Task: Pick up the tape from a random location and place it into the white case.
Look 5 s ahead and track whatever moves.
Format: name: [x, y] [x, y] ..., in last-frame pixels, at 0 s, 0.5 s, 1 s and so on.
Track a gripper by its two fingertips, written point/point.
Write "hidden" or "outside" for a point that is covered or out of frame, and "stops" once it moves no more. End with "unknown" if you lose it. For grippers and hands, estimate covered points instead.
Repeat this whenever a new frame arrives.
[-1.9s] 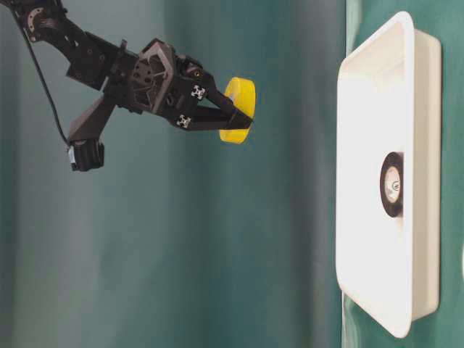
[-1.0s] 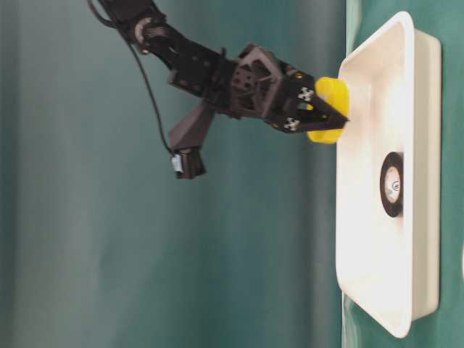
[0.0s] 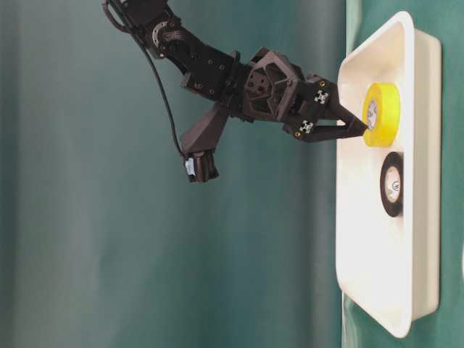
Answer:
right gripper: [368, 128]/[363, 129] [327, 117]/[322, 119] [263, 105]/[259, 107] [249, 108]/[244, 112] [256, 128]/[250, 136] [220, 87]/[202, 95] outside outside outside outside outside

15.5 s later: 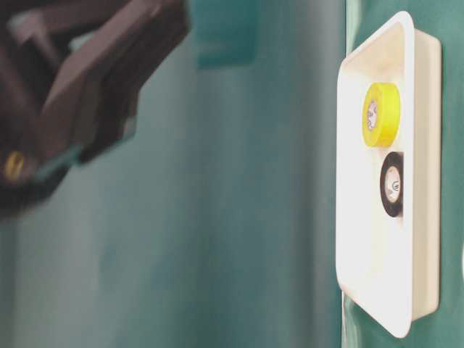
teal tape roll: [223, 7] [207, 151] [190, 294] [190, 308] [199, 273] [208, 246] [209, 249] [230, 252] [284, 256] [338, 261] [381, 261]
left gripper: outside outside [191, 326]/[187, 309] [194, 310]/[190, 299] [201, 271]/[200, 276] [208, 246]/[211, 261] [209, 250]/[213, 266] [229, 253]/[232, 268] [281, 258]/[283, 271] [333, 262]/[333, 273] [368, 264]/[364, 278]

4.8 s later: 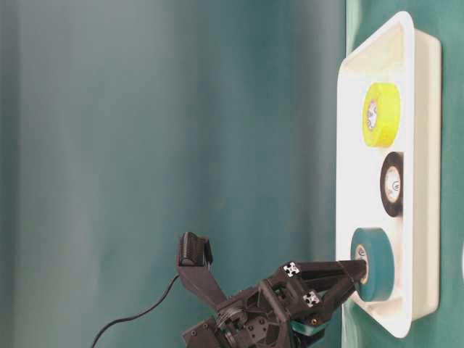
teal tape roll: [373, 264] [396, 257] [405, 254] stops
left gripper: [365, 265]/[365, 275] [372, 263]/[362, 283] [361, 259]/[350, 283] [329, 256]/[321, 280] [238, 261]/[240, 284] [171, 280]/[182, 296] [162, 281]/[177, 287] [153, 281]/[172, 279] [147, 301]/[164, 292] [117, 347]/[133, 335] outside

